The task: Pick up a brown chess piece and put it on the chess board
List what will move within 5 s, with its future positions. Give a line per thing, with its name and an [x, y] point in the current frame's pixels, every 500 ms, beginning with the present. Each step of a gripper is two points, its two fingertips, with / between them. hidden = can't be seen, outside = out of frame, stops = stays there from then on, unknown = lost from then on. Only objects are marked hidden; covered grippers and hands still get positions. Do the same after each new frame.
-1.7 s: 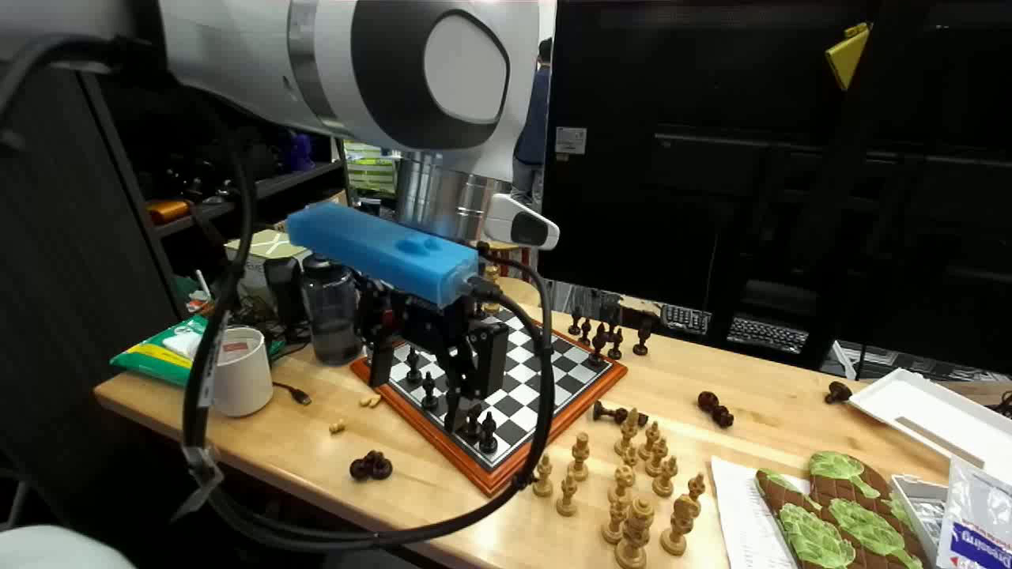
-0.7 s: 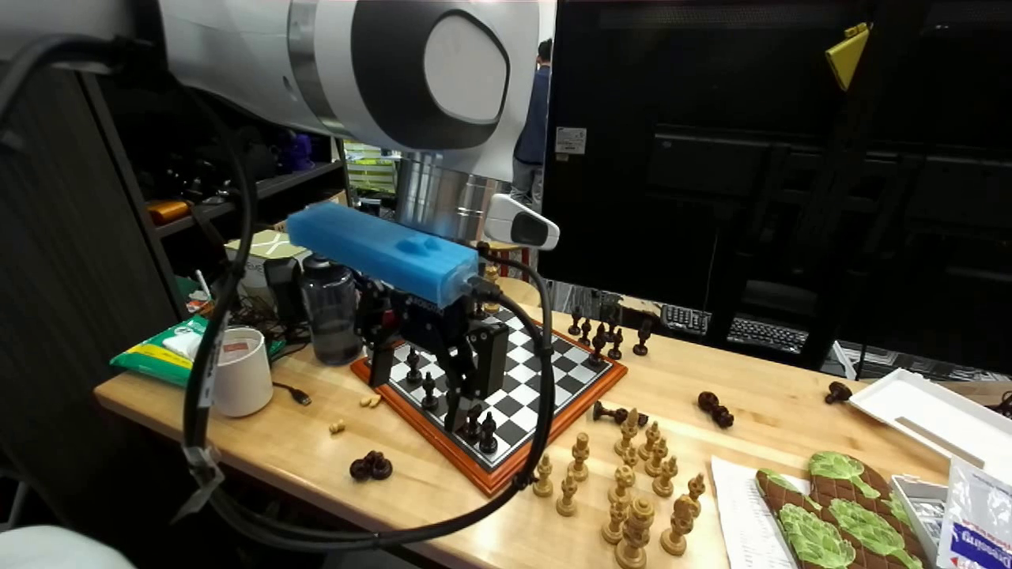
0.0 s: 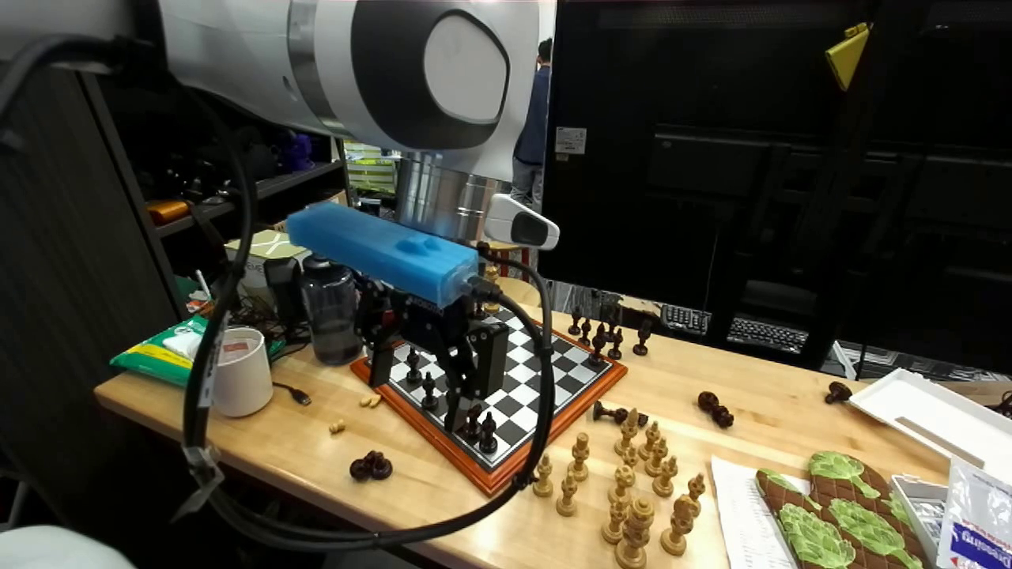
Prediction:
gripper: [453, 428]/[384, 388] [453, 428]/[384, 388] [453, 428]/[384, 388] [448, 416]/[378, 382] [458, 373]/[393, 339] [474, 360]/[415, 322] [473, 347]/[423, 309] [495, 333]/[450, 293] [506, 294]/[475, 252] [478, 271]/[464, 229] [459, 310]/[451, 273]

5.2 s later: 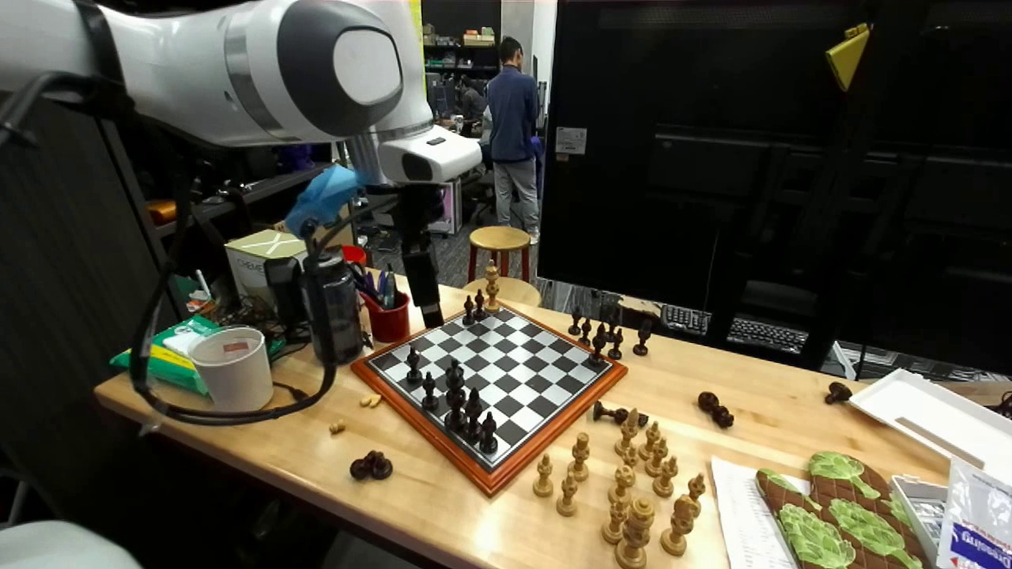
gripper: [438, 326]/[433, 290] [417, 344]/[416, 308] [439, 346]/[436, 306] [463, 353]/[458, 307] [490, 369]/[484, 317] [502, 393]/[498, 334] [504, 413]/[503, 350] [521, 433]/[521, 367] [554, 446]/[548, 375] [591, 456]/[571, 385] [625, 479]/[596, 407]

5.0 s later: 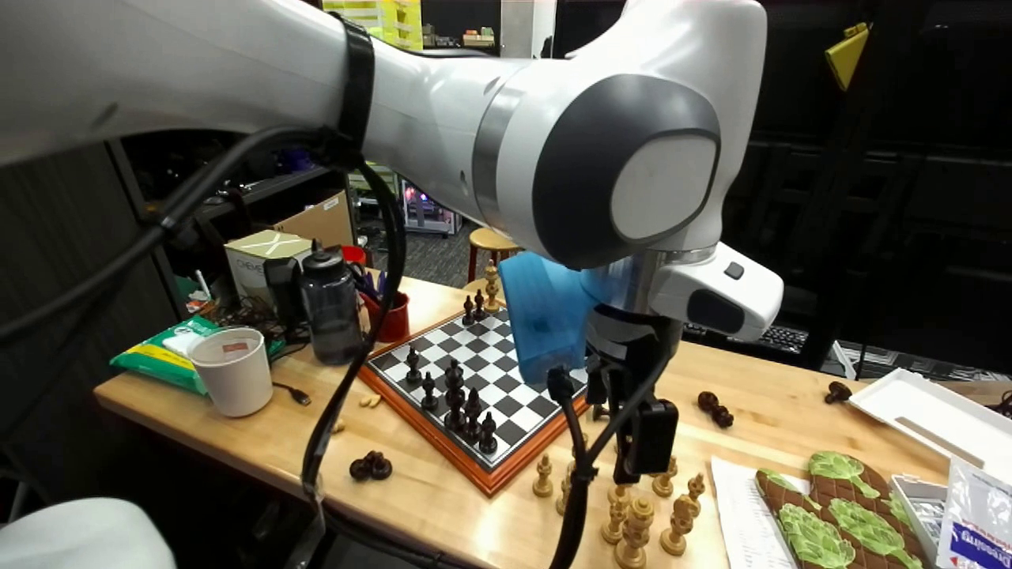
gripper: [625, 479]/[596, 407] [652, 481]/[619, 410] [659, 501]/[625, 430] [657, 508]/[624, 438] [657, 514]/[624, 444] [654, 521]/[623, 450] [647, 527]/[618, 455] [645, 533]/[616, 461] [643, 540]/[615, 467] [640, 549]/[612, 475] [642, 555]/[615, 480]

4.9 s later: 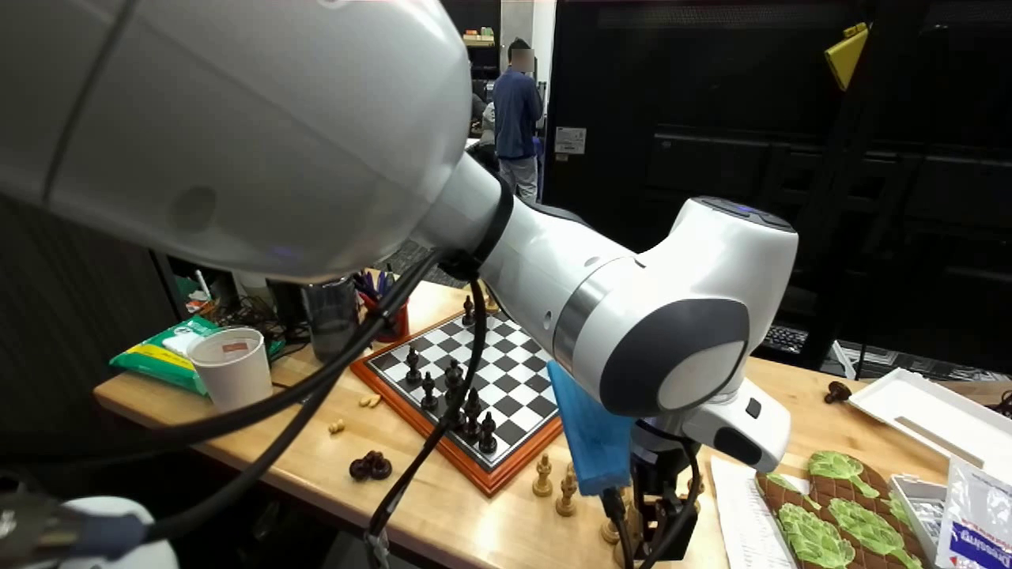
tall light brown chess piece: [634, 534] [634, 534] [634, 534] [634, 534] [634, 534] [634, 534] [634, 534] [635, 518] [627, 438] [511, 324] [405, 264]
gripper: [641, 554]/[613, 479] [649, 553]/[621, 477] [650, 552]/[622, 477] [652, 551]/[623, 476] [656, 550]/[627, 476] [659, 546]/[629, 474] [647, 533]/[632, 496] [644, 526]/[634, 502] [650, 429]/[639, 408] [498, 293]/[487, 276] [391, 236]/[378, 223]

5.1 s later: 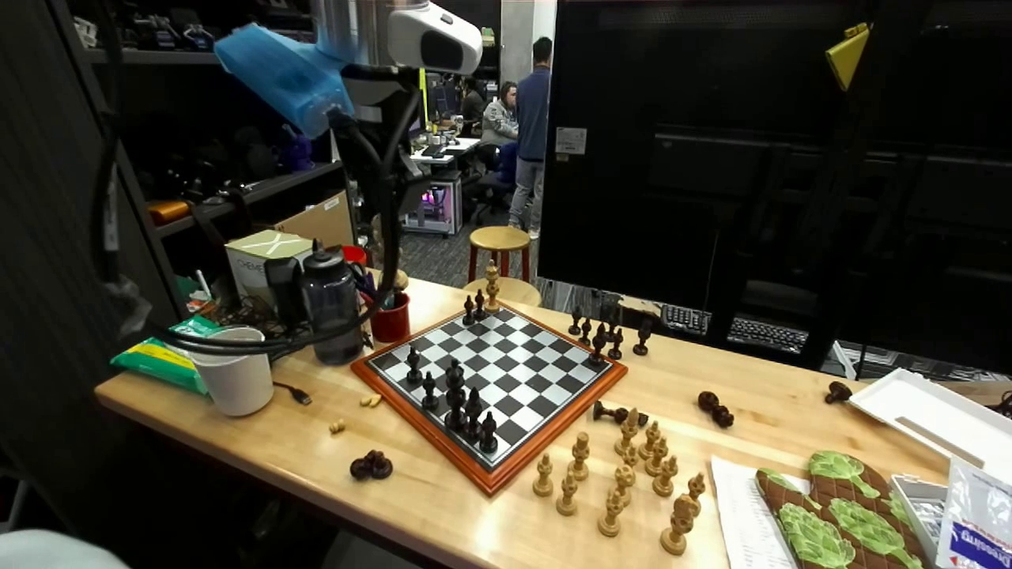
tall light brown chess piece: [394, 261] [404, 261] [389, 262] [390, 262] [389, 266] [386, 274] [382, 279] [380, 286] [377, 290] [378, 297] [381, 304]
gripper: [393, 239]/[379, 226] [402, 235]/[388, 225] [383, 235]/[371, 227] [385, 233]/[374, 228] [385, 236]/[373, 231] [383, 244]/[372, 238] [381, 250]/[369, 244] [381, 256]/[369, 249] [380, 264]/[368, 257] [380, 273]/[368, 265] [385, 280]/[373, 273]

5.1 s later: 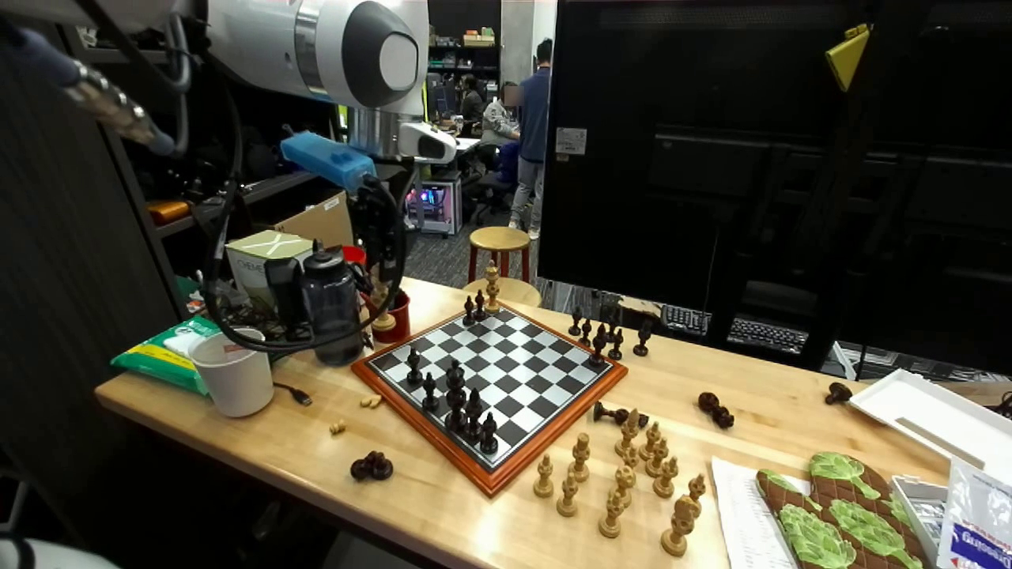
tall light brown chess piece: [381, 305] [389, 317] [392, 324] [396, 332] [399, 338] [402, 343] [405, 348] [405, 351] [406, 352] [411, 353] [416, 357]
gripper: [386, 281]/[375, 274] [395, 297]/[384, 290] [396, 308]/[385, 300] [401, 314]/[390, 307] [404, 322]/[394, 315] [407, 329]/[397, 321] [408, 333]/[398, 325] [407, 335]/[397, 327] [408, 336]/[398, 329] [416, 337]/[406, 329] [420, 342]/[410, 334]

